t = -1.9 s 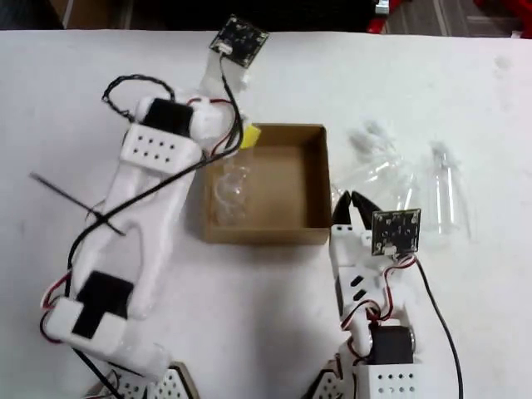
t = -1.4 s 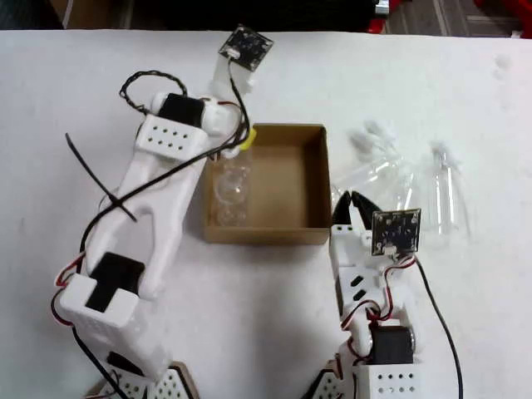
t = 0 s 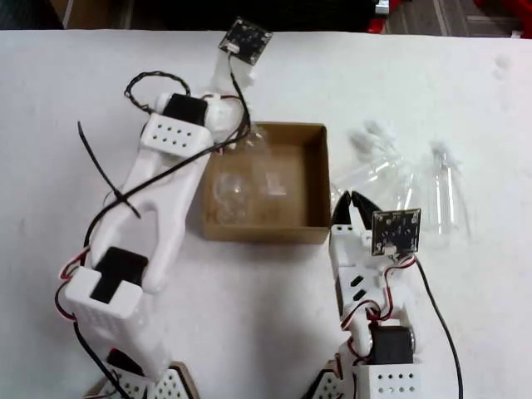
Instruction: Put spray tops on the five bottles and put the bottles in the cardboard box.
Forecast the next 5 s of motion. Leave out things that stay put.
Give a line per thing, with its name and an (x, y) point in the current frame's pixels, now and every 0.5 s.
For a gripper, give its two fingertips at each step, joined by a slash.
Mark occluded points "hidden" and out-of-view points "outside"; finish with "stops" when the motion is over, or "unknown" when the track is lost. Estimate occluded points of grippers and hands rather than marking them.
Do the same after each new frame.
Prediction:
clear plastic bottle: (266, 162) (270, 151) (270, 151) (270, 151) (270, 151) (270, 151) (270, 151) (270, 151) (271, 152) (270, 138) (266, 114)
left gripper: (248, 133)/(221, 121) (256, 122)/(226, 112) (233, 124)/(204, 116) (179, 125)/(151, 122) (142, 171)/(113, 174) (135, 195)/(108, 201) (135, 200)/(108, 208) stops
right gripper: (347, 190)/(353, 191) (347, 190)/(353, 191) (323, 200)/(332, 197) (302, 186)/(313, 179) (274, 149)/(284, 138) (243, 150)/(250, 133) (230, 159)/(235, 138) (231, 163)/(235, 142) (232, 162)/(235, 146) (231, 124)/(238, 114) (229, 65)/(244, 57)

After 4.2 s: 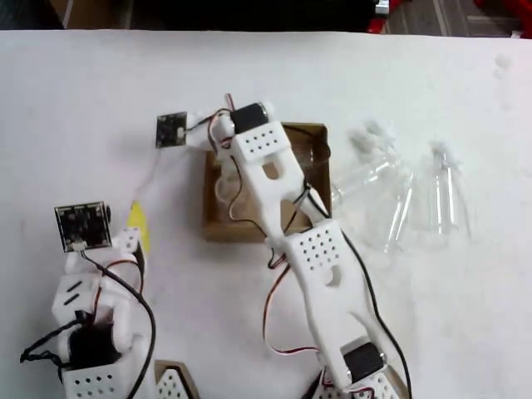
clear plastic bottle: (272, 153) (268, 128) (264, 104) (290, 100) (283, 108) (264, 108) (260, 118) (252, 116) (243, 130) (239, 133) (239, 134)
right gripper: (233, 160)/(235, 149) (230, 101)/(241, 91) (228, 42)/(246, 34) (270, 17)/(298, 10) (261, 37)/(287, 32) (246, 44)/(267, 42) (242, 62)/(262, 59) (234, 70)/(251, 65) (218, 91)/(234, 86) (213, 94)/(229, 89) (211, 92)/(228, 87)

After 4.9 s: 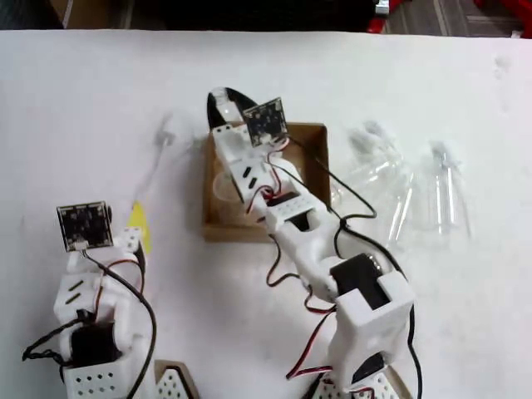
clear plastic bottle: (238, 133) (245, 140) (252, 146) (255, 147) (255, 147) (248, 145) (238, 143) (230, 140) stops
right gripper: (210, 92)/(226, 88) (213, 92)/(233, 84) (235, 72)/(257, 64) (292, 83)/(314, 78) (297, 143)/(315, 140) (274, 160)/(288, 157) (258, 162)/(271, 159) (251, 161)/(264, 158) (258, 168)/(271, 165) (309, 144)/(325, 142) (360, 119)/(380, 120)

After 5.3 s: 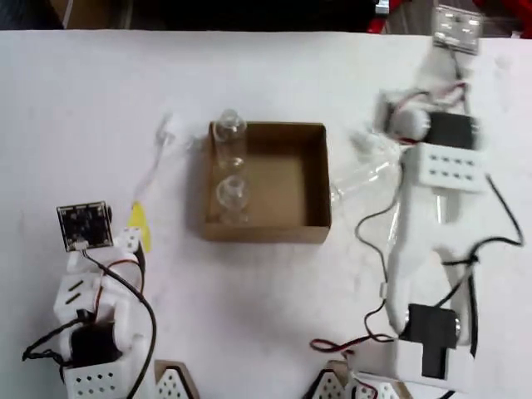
clear plastic bottle: (366, 180) (366, 180) (366, 180) (366, 180) (366, 181) (367, 181) (368, 182) (371, 173) (375, 155) (378, 138) (332, 156)
right gripper: (391, 105)/(412, 106) (412, 122)/(436, 130) (395, 136)/(420, 153) (391, 149)/(413, 169) (387, 156)/(406, 176) (386, 159)/(403, 178) (388, 163)/(400, 177) (391, 148)/(402, 159) (393, 121)/(406, 129) (396, 93)/(411, 100) (339, 101)/(358, 103)

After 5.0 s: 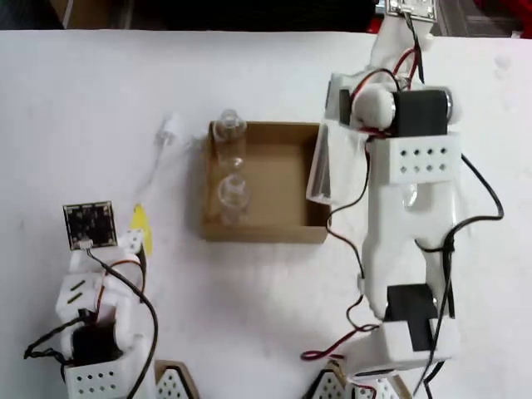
clear plastic bottle: (332, 156) (314, 170) (308, 193) (291, 150) (284, 140) (276, 152) (269, 161) (269, 161) (270, 163) (269, 167) (269, 168)
right gripper: (339, 101)/(358, 103) (306, 110)/(327, 108) (296, 130)/(320, 127) (286, 98)/(308, 95) (279, 99)/(297, 95) (268, 118)/(285, 113) (258, 133)/(275, 127) (258, 135)/(275, 128) (260, 136)/(281, 128) (266, 128)/(297, 116) (286, 152)/(313, 147)

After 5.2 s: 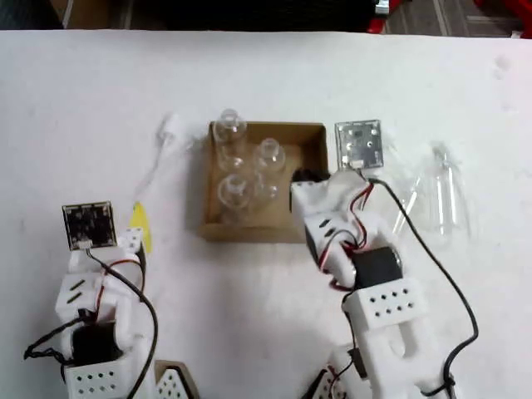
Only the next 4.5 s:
clear plastic bottle: (234, 199) (234, 199) (225, 198) (220, 198) (224, 199) (224, 200) (217, 200) (218, 200) (223, 201) (224, 202)
right gripper: (298, 171)/(319, 171) (279, 193)/(294, 188) (260, 198)/(273, 191) (249, 200)/(262, 193) (254, 197)/(267, 191) (255, 195)/(269, 189) (249, 199)/(262, 193) (247, 198)/(260, 191) (255, 191)/(269, 185) (291, 176)/(307, 171)

